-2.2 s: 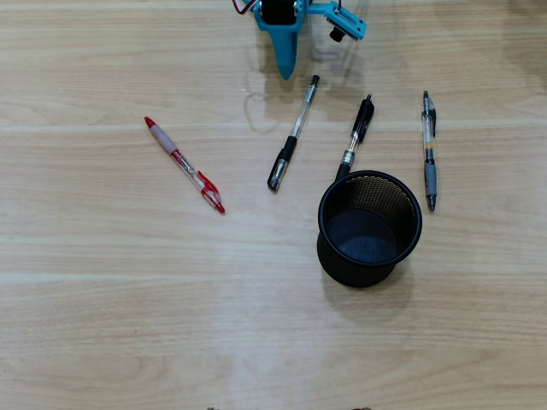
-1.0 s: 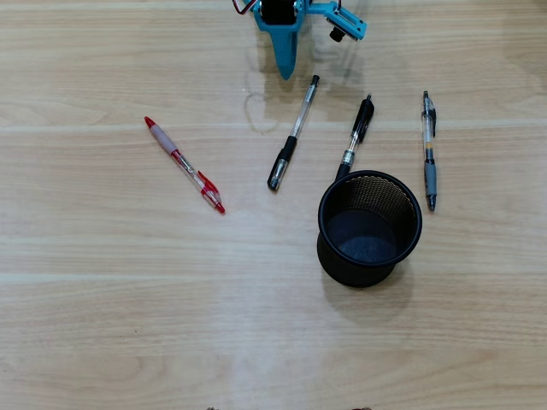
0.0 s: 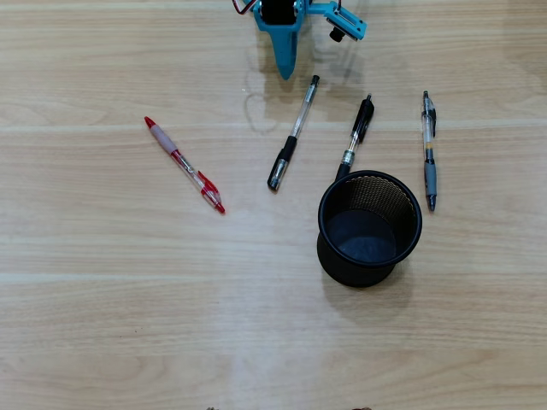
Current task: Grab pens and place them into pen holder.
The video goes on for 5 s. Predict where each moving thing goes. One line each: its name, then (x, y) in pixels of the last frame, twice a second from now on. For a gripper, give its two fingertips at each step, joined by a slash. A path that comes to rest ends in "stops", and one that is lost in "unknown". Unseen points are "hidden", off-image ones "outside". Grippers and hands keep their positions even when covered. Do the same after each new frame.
clear pen with black cap: (293, 133) (293, 133) (293, 133) (293, 133) (293, 133) (293, 133) (293, 133) (293, 133) (293, 133) (293, 133) (304, 139)
black retractable pen: (353, 147) (353, 147) (353, 147) (353, 147) (353, 147) (353, 147) (353, 147) (353, 147) (353, 147) (353, 147) (365, 139)
gripper: (289, 73)/(288, 77) (289, 73)/(288, 77) (289, 73)/(288, 77) (289, 73)/(288, 77) (287, 69)/(285, 72) (313, 84)/(309, 88) (308, 76)/(275, 83) (321, 97)/(288, 103) (321, 106)/(289, 112) (319, 106)/(288, 111) (312, 107)/(307, 108)

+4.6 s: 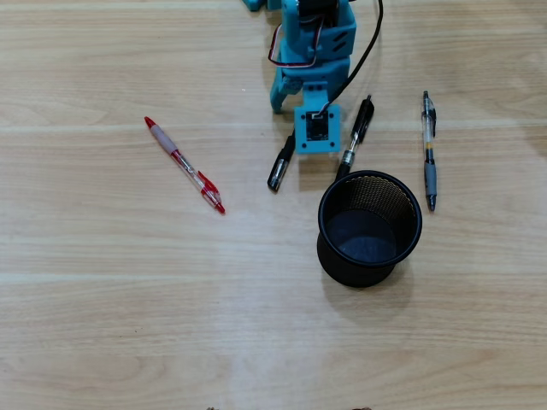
clear pen with black cap: (293, 133) (307, 141) (314, 151) (346, 162) (378, 185) (380, 213) (367, 222) (353, 234) stops
black retractable pen: (353, 147) (368, 138) stops
gripper: (317, 106)/(289, 110) (309, 107)/(305, 108) (295, 128)/(290, 129) (319, 118)/(312, 119) (397, 190)/(389, 191) (387, 215)/(380, 217) (379, 215)/(373, 216) (383, 216)/(352, 224) (322, 182)/(293, 187) (218, 149)/(200, 164) (205, 155)/(190, 173)

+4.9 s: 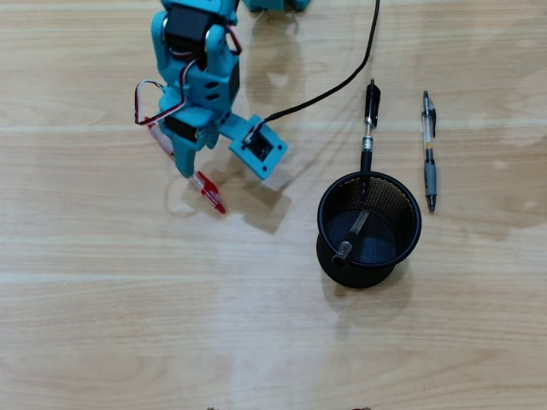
red pen: (185, 165) (185, 163) (185, 161) (216, 148) (268, 129) (375, 192) (376, 217) (373, 242) stops
gripper: (212, 152)/(197, 170) (196, 157)/(180, 174) (194, 158)/(191, 161) (162, 144)/(157, 146) (272, 137)/(264, 137) (376, 199)/(369, 201) (379, 223)/(372, 224) (391, 221)/(368, 227) (324, 92)/(306, 98) (366, 68)/(350, 72) (391, 120)/(361, 131)

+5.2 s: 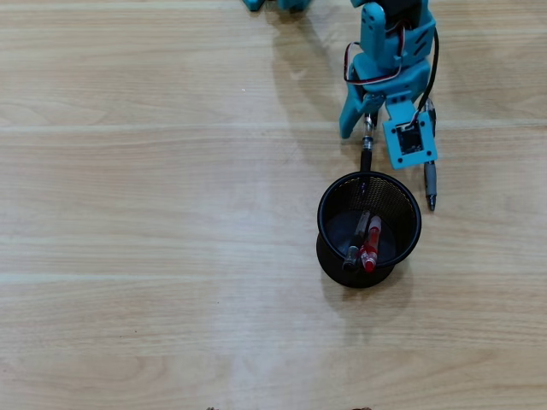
black retractable pen: (368, 138) (372, 138) (387, 141) (396, 150) (397, 176) (398, 202) (397, 219) (396, 230) (397, 228) stops
gripper: (392, 127)/(362, 138) (385, 128)/(357, 138) (383, 128)/(377, 130) (403, 139)/(398, 141) (405, 159)/(398, 161) (409, 210)/(400, 212) (396, 227)/(388, 229) (398, 228)/(372, 235) (437, 164)/(416, 175) (416, 91)/(397, 100) (455, 129)/(426, 140)

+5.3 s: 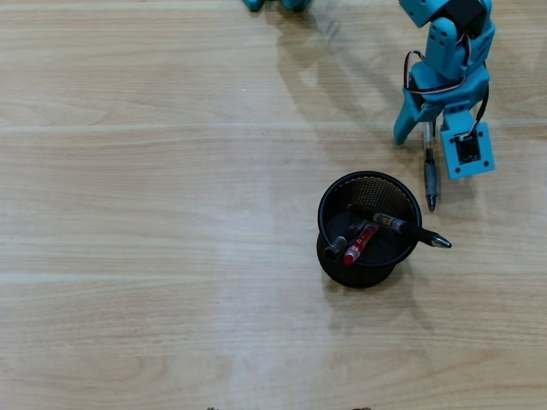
pen with gray grip: (429, 151) (437, 151) (456, 152) (471, 155) (428, 174) (391, 208) (384, 231) (380, 241) (384, 239) stops
gripper: (447, 133)/(419, 143) (451, 141)/(423, 152) (454, 144)/(448, 146) (460, 140)/(455, 142) (436, 166)/(429, 169) (401, 219)/(393, 221) (393, 229)/(386, 231) (392, 231)/(373, 235) (370, 168)/(355, 174) (335, 76)/(337, 83) (294, 73)/(295, 79)

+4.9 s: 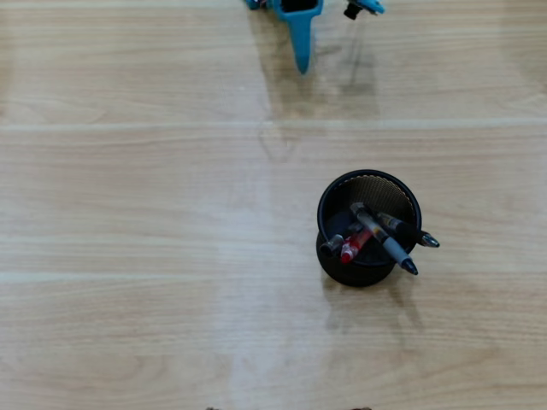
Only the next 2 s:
gripper: (301, 67)/(302, 73) (287, 73)/(287, 79) stops

